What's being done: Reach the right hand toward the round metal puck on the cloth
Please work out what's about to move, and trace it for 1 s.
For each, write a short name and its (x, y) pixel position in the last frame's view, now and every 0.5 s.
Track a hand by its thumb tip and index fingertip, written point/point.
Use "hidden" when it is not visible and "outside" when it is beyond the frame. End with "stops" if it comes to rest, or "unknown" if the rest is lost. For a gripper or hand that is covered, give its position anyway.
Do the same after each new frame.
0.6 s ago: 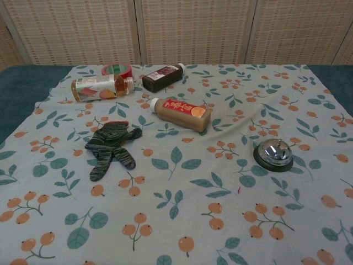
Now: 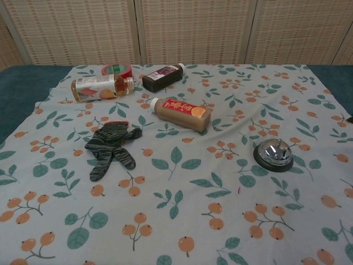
black and silver five-fingered robot hand: (352, 142)/(347, 120) (317, 146)/(275, 131) (293, 148)/(256, 136)

